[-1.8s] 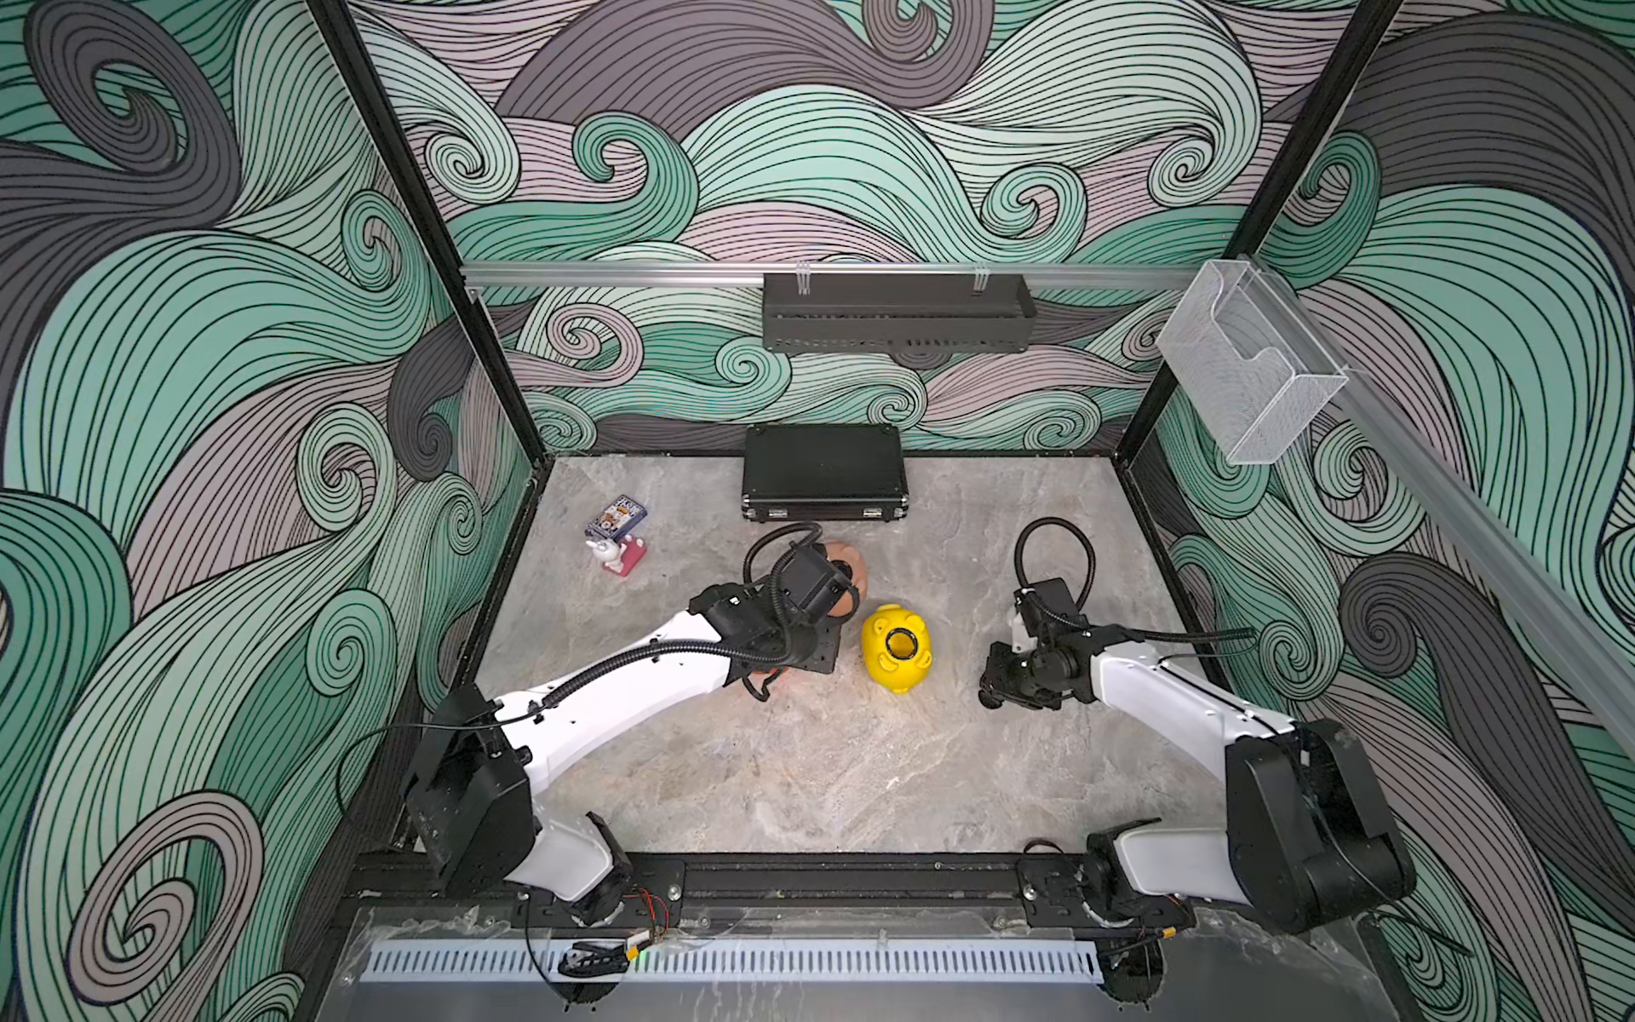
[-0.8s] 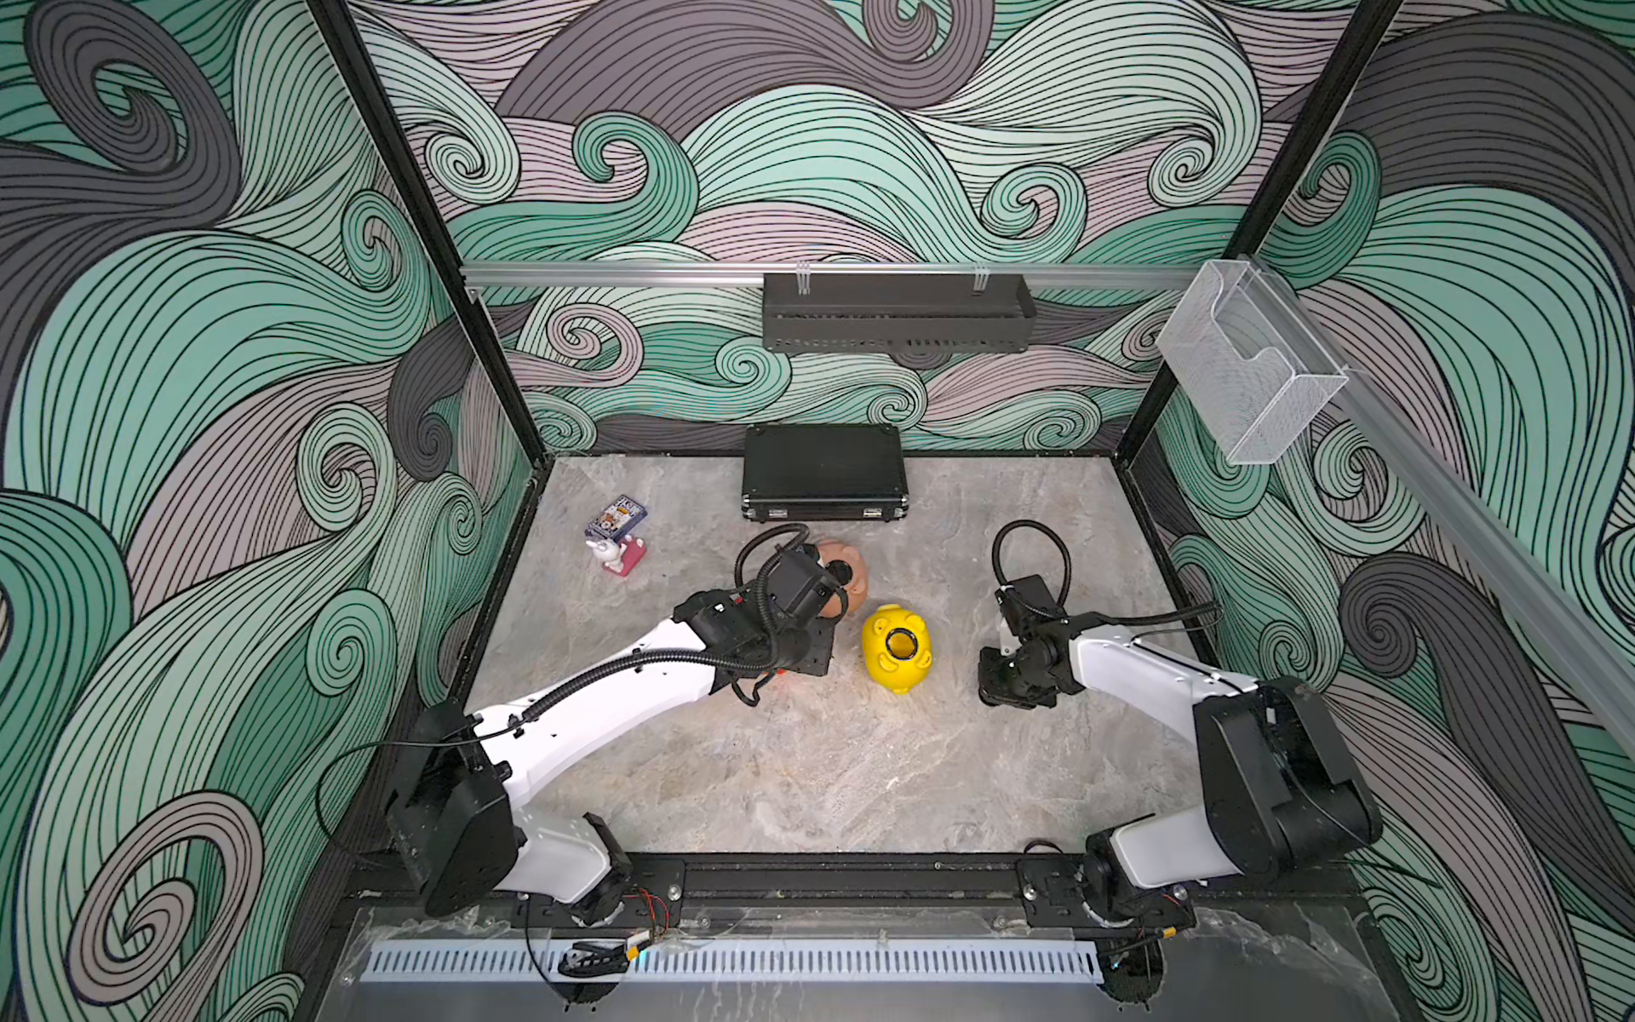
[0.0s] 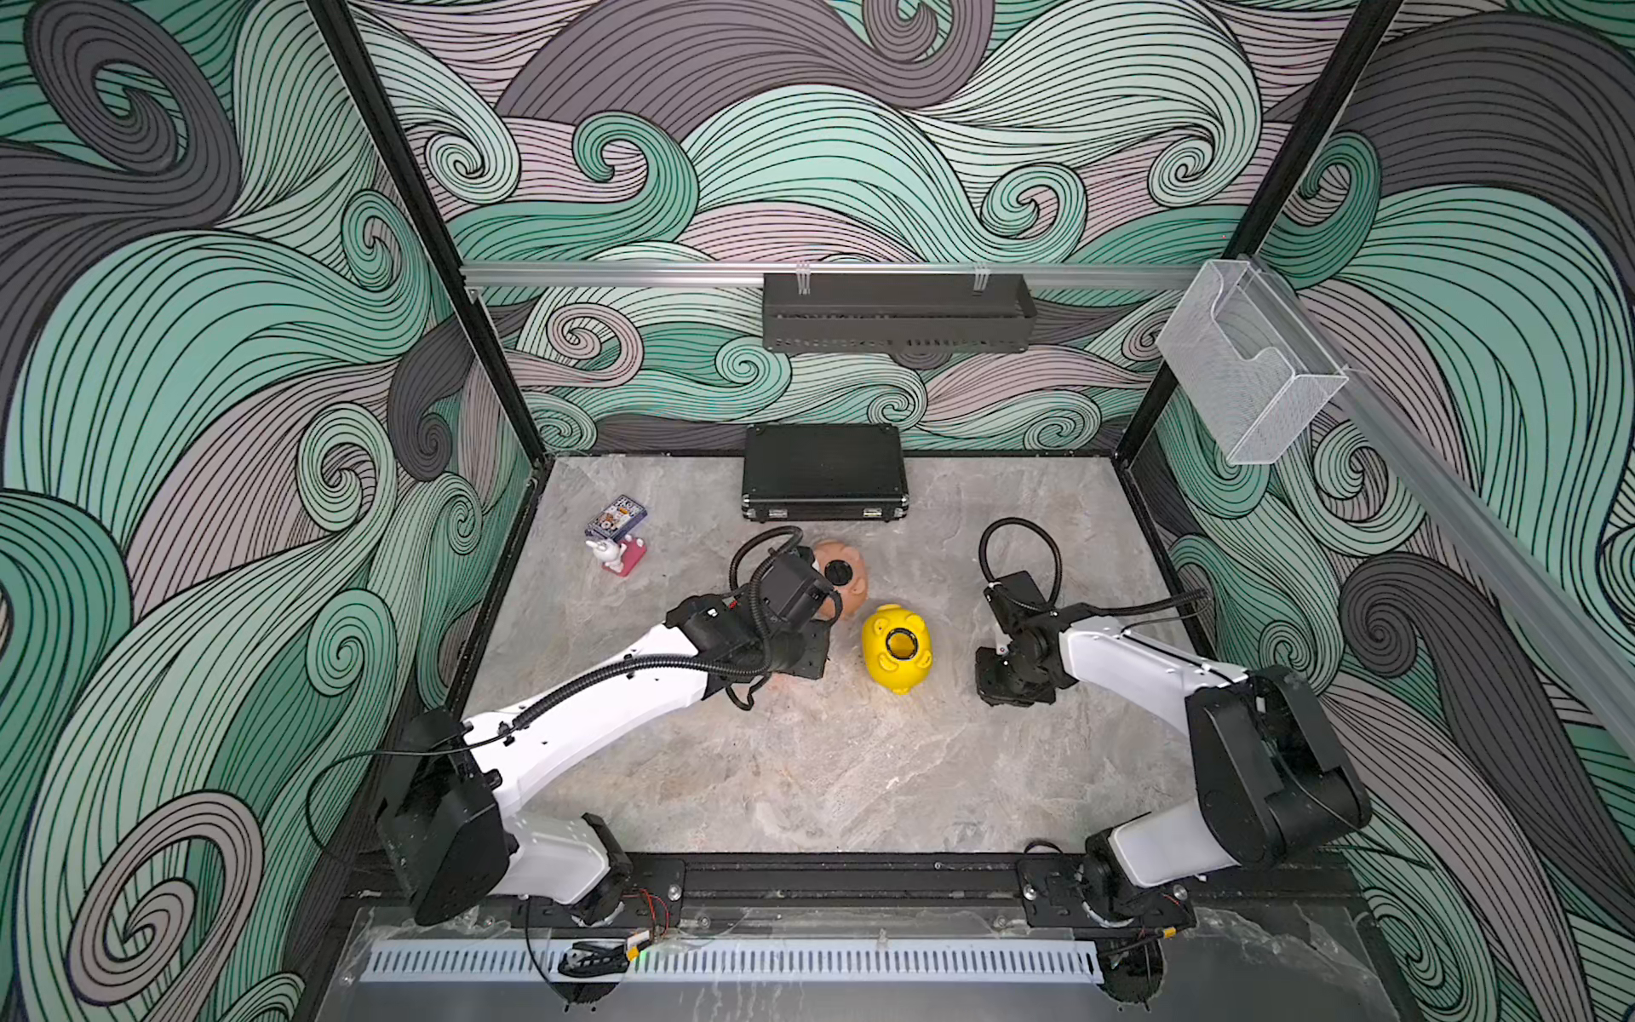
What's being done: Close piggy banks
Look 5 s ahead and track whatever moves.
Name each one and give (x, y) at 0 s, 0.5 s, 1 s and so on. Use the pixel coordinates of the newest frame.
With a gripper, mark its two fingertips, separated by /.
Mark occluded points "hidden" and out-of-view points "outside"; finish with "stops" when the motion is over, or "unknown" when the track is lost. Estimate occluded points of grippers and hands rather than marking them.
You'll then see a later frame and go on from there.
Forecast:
black round plug: (989, 695) (986, 692) (986, 687) (986, 616) (937, 618) (920, 625) (910, 633) (900, 641) stops
robot's left gripper: (791, 639)/(825, 645) (791, 638)/(825, 644) (793, 637)/(827, 643) (805, 643)/(838, 649) (817, 652)/(849, 656) stops
robot's right gripper: (988, 694)/(997, 695) (990, 693)/(992, 693) (992, 687)/(993, 687) (987, 615)/(988, 615) (937, 616)/(937, 615) (906, 630)/(906, 629) (902, 645)/(903, 644) stops

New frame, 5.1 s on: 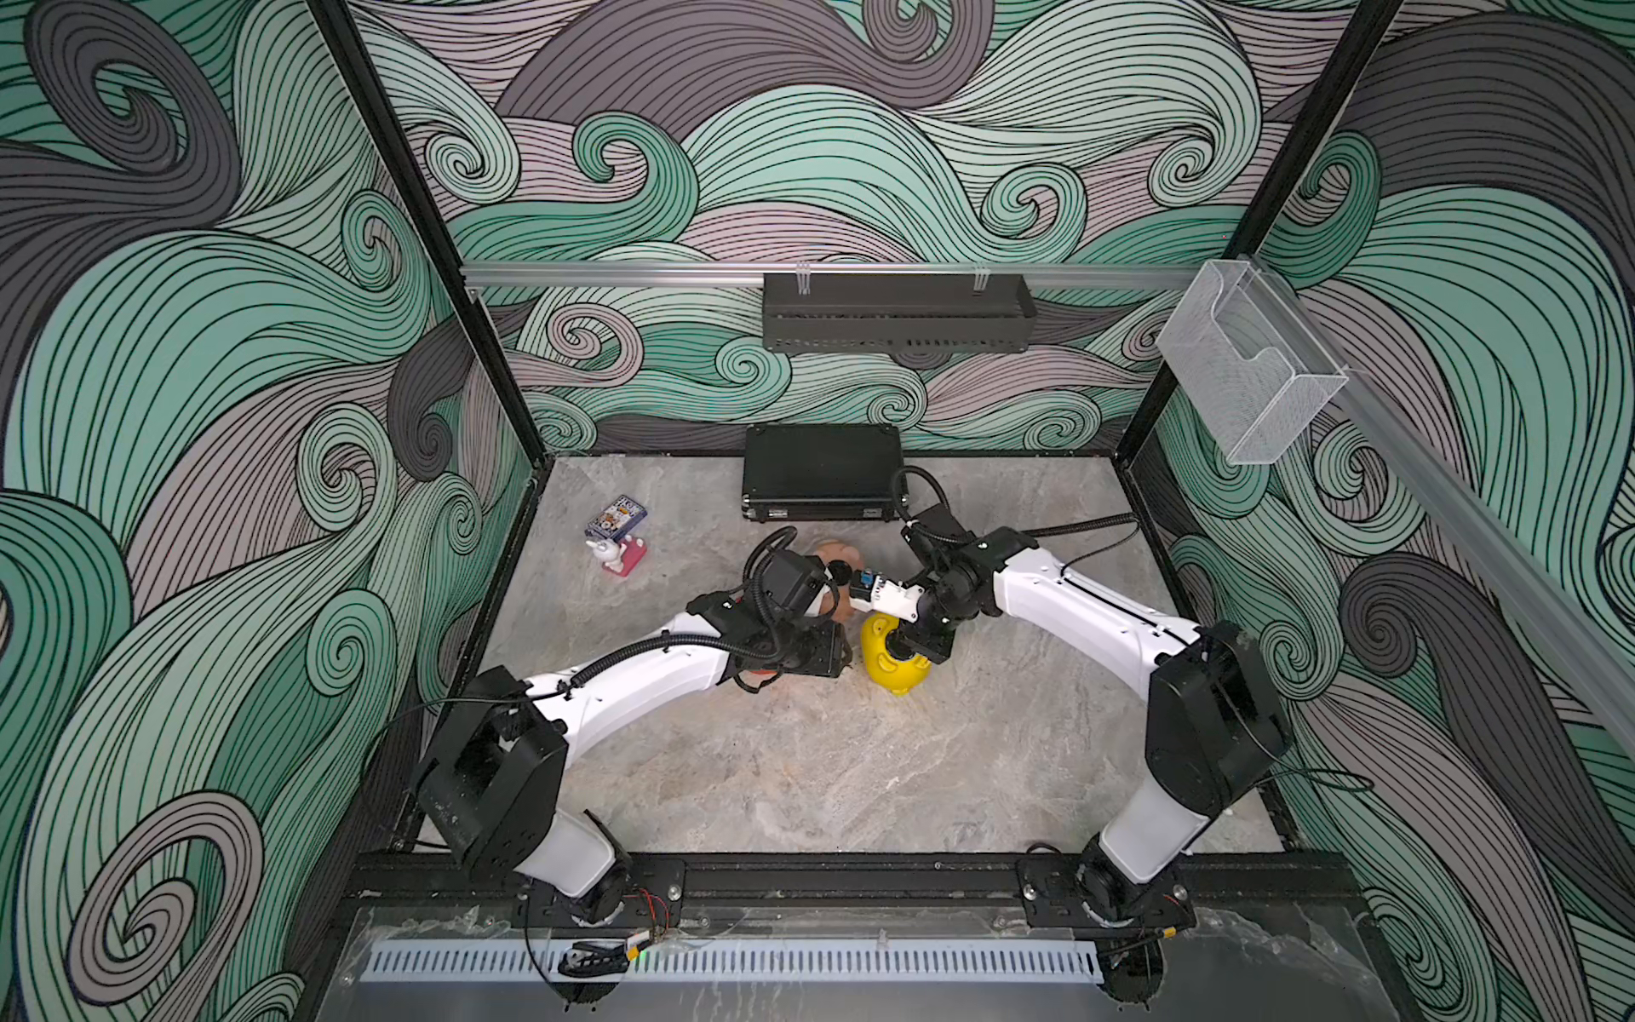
robot's left gripper: (819, 654)/(849, 656) (820, 656)/(850, 657) (819, 656)/(849, 657) (829, 653)/(862, 653) (851, 655)/(883, 651) (859, 663)/(887, 659) stops

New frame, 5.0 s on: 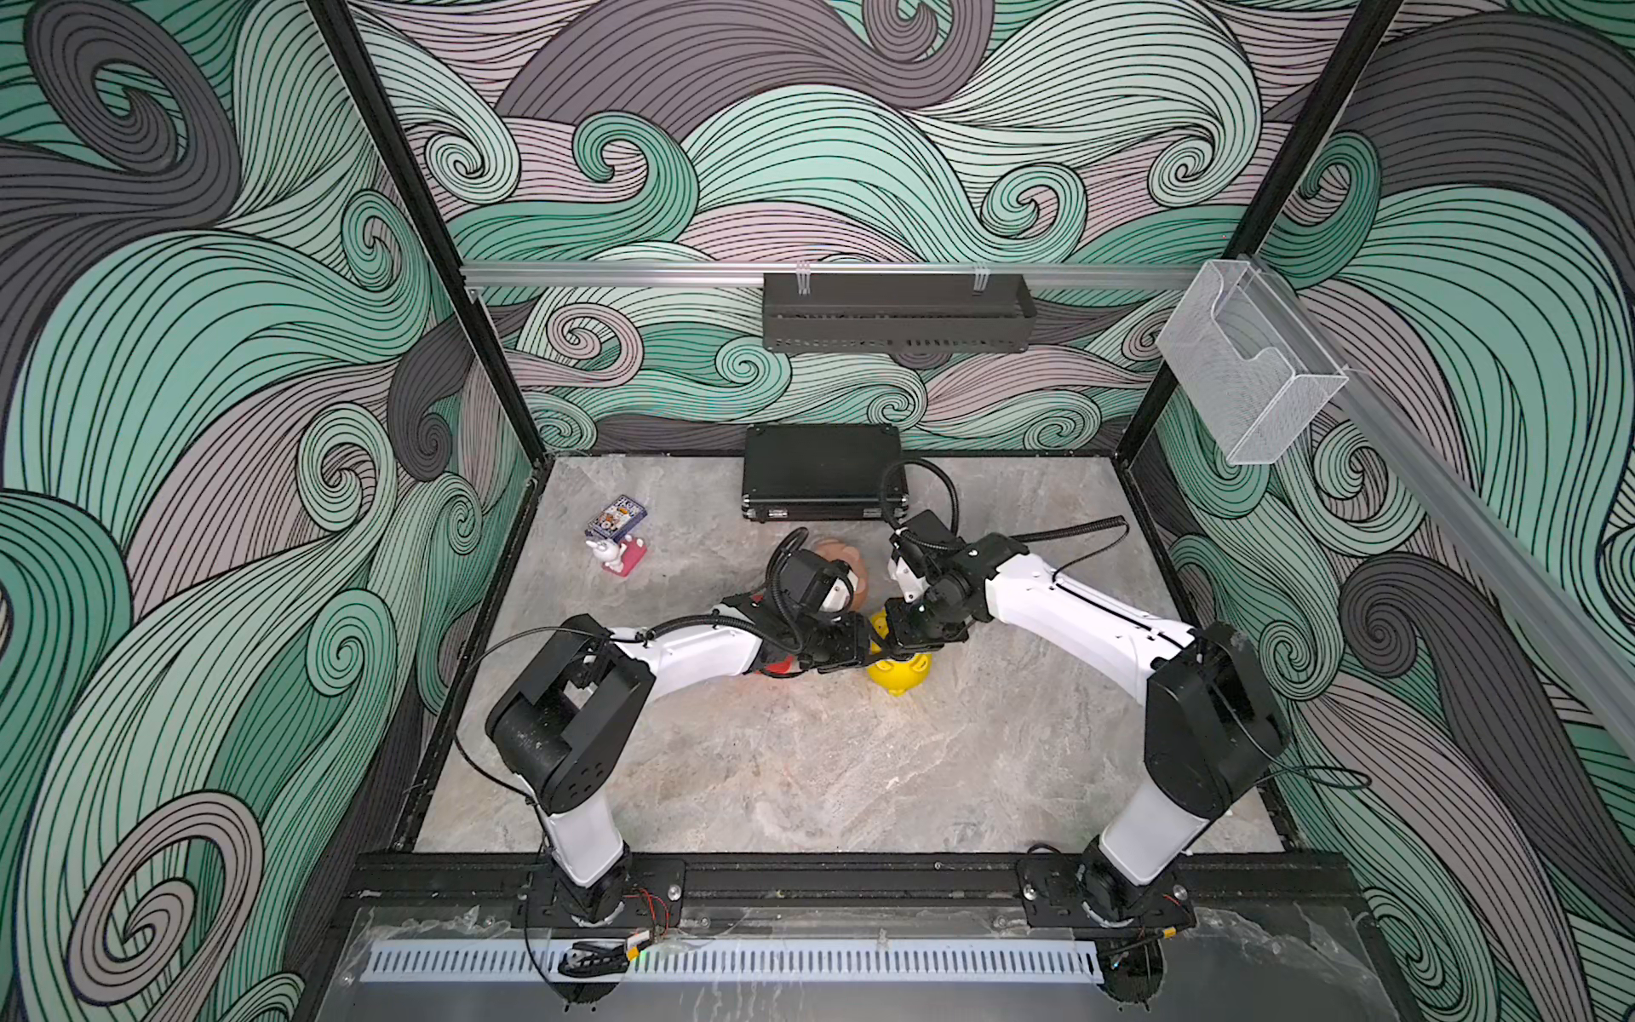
robot's left gripper: (866, 660)/(888, 656) (866, 660)/(888, 656) (866, 659)/(889, 655) (866, 659)/(890, 656) (862, 659)/(889, 655) (857, 659)/(885, 656) (855, 660)/(882, 657) (851, 626)/(884, 627) (652, 599)/(716, 601) (597, 626)/(654, 626) (591, 602)/(647, 597)
robot's right gripper: (900, 645)/(901, 645) (900, 645)/(902, 645) (901, 644)/(903, 644) (901, 644)/(903, 644) (899, 643)/(904, 643) (902, 633)/(912, 633) (916, 632)/(940, 622) (920, 625)/(952, 607) (982, 593)/(1034, 584) (1033, 618)/(1085, 621) (1033, 606)/(1077, 610)

